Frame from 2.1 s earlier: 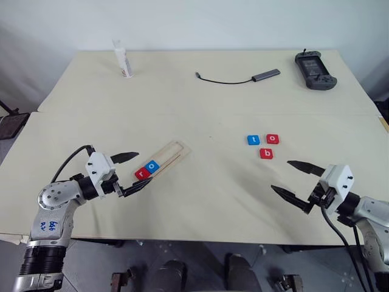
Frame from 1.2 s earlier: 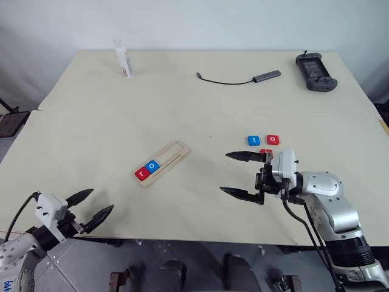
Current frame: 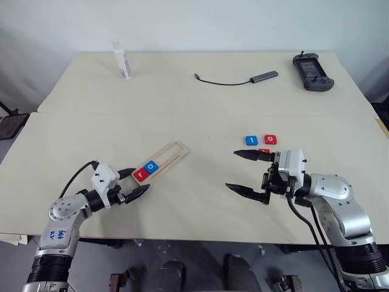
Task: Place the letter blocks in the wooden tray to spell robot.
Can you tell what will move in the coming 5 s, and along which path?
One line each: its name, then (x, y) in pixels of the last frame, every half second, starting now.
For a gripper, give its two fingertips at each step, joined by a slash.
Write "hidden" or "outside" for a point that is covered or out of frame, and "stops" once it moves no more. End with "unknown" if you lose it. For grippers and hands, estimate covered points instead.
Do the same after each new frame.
wooden tray: (160, 164) (207, 177) (222, 182) stops
red letter r block: (141, 175) (183, 179) (198, 181) stops
blue letter o block: (151, 167) (195, 176) (210, 180) stops
red letter b block: (264, 153) (262, 153) (261, 153) (261, 152) (259, 152) (260, 152) (258, 151) (266, 155) (284, 165) (277, 180) (276, 181)
red letter o block: (270, 139) (268, 138) (267, 138) (267, 138) (265, 138) (266, 137) (264, 136) stops
blue letter t block: (251, 141) (249, 140) (248, 139) (248, 139) (245, 139) (248, 139) (246, 138) stops
left gripper: (136, 169)/(150, 184) (181, 170)/(186, 192) (194, 169)/(196, 194) (186, 165)/(190, 191) (172, 161)/(178, 188) (170, 162)/(178, 189) (172, 162)/(180, 190) (177, 161)/(185, 189) (188, 158)/(194, 187) (190, 161)/(194, 190) (190, 164)/(194, 194)
right gripper: (233, 152)/(225, 183) (271, 169)/(256, 196) (299, 179)/(277, 201) (300, 161)/(277, 179) (286, 128)/(263, 142) (271, 134)/(252, 144) (265, 143)/(248, 150) (268, 152)/(258, 155) (288, 164)/(277, 167) (289, 172)/(275, 182) (292, 167)/(278, 187)

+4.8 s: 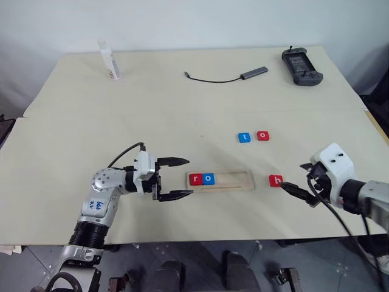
red letter b block: (276, 181) (277, 181) (248, 177) (224, 178) (222, 178) (221, 178) (219, 178) stops
left gripper: (190, 162)/(194, 191) (191, 166)/(194, 198) (182, 166)/(188, 196) (176, 167)/(184, 195) (175, 168)/(184, 196) (174, 169)/(184, 197) (175, 169)/(184, 197) (176, 167)/(185, 196) stops
right gripper: (300, 165)/(280, 184) (280, 169)/(275, 192) (249, 169)/(247, 186) (225, 171)/(224, 185) (228, 173)/(228, 186) (229, 175)/(229, 182) (225, 173)/(225, 175) (221, 176)/(221, 178) (218, 178)/(218, 180) (217, 177)/(217, 179) (217, 181)/(217, 182)

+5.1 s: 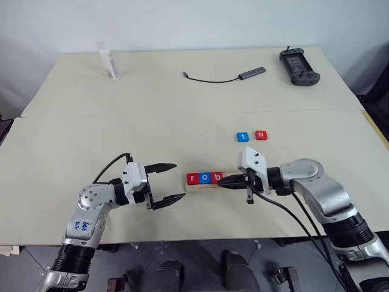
red letter o block: (261, 135) (261, 135) (267, 137) (264, 136) (263, 135) (260, 135) (260, 133) (274, 155) (270, 172) (266, 170) (261, 169)
left gripper: (177, 165)/(186, 193) (177, 165)/(186, 193) (171, 168)/(180, 196) (171, 164)/(180, 191) (171, 160)/(181, 187) (170, 163)/(181, 189) (170, 163)/(181, 190) (182, 166)/(189, 195) (184, 167)/(190, 195) (181, 168)/(187, 197) (177, 170)/(184, 199)
right gripper: (217, 182)/(217, 184) (215, 181)/(215, 182) (279, 170)/(267, 186) (286, 152)/(268, 163) (269, 129)/(252, 134) (267, 131)/(251, 136) (263, 132)/(254, 136) (277, 155)/(267, 158) (275, 167)/(255, 173) (267, 165)/(254, 173) (258, 162)/(254, 174)

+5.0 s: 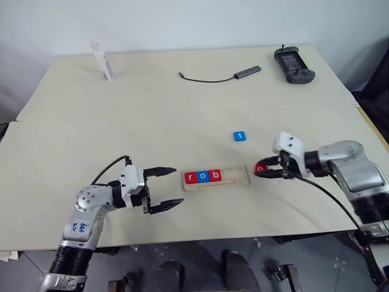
red letter o block: (261, 169) (229, 170) (228, 176) (227, 176) (229, 175) (229, 175) (228, 175) (226, 175) stops
left gripper: (177, 170)/(184, 199) (176, 169)/(184, 198) (176, 169)/(185, 198) (176, 169)/(185, 198) (177, 169)/(186, 197) (177, 168)/(186, 197) (176, 168)/(186, 197) (176, 168)/(186, 196) (177, 167)/(187, 195) (173, 166)/(181, 195) (170, 163)/(179, 191)
right gripper: (258, 162)/(254, 174) (225, 164)/(224, 176) (224, 159)/(221, 184) (226, 176)/(225, 184) (226, 180)/(226, 183) (228, 177)/(228, 179) (230, 174)/(230, 176) (231, 173)/(231, 175) (236, 179)/(236, 181) (293, 164)/(281, 176) (284, 155)/(268, 167)

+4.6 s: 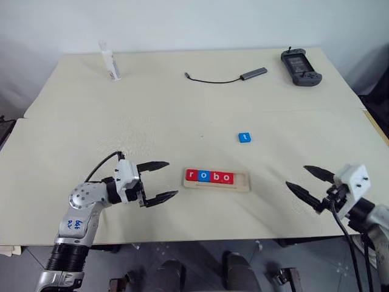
blue letter t block: (244, 137) (243, 137) (241, 136) (248, 146) (268, 173) (273, 179) (274, 180) (262, 175) (245, 170) (240, 177) (239, 178)
left gripper: (170, 164)/(178, 191) (170, 163)/(179, 191) (170, 163)/(180, 191) (173, 163)/(182, 190) (179, 161)/(186, 190) (179, 163)/(185, 191) stops
right gripper: (303, 166)/(286, 181) (279, 152)/(263, 163) (254, 138)/(241, 145) (251, 144)/(241, 147) (272, 171)/(261, 173) (283, 170)/(264, 183) (279, 165)/(273, 188) (263, 164)/(263, 183) (248, 164)/(247, 177) (245, 167)/(243, 184) (246, 168)/(245, 182)

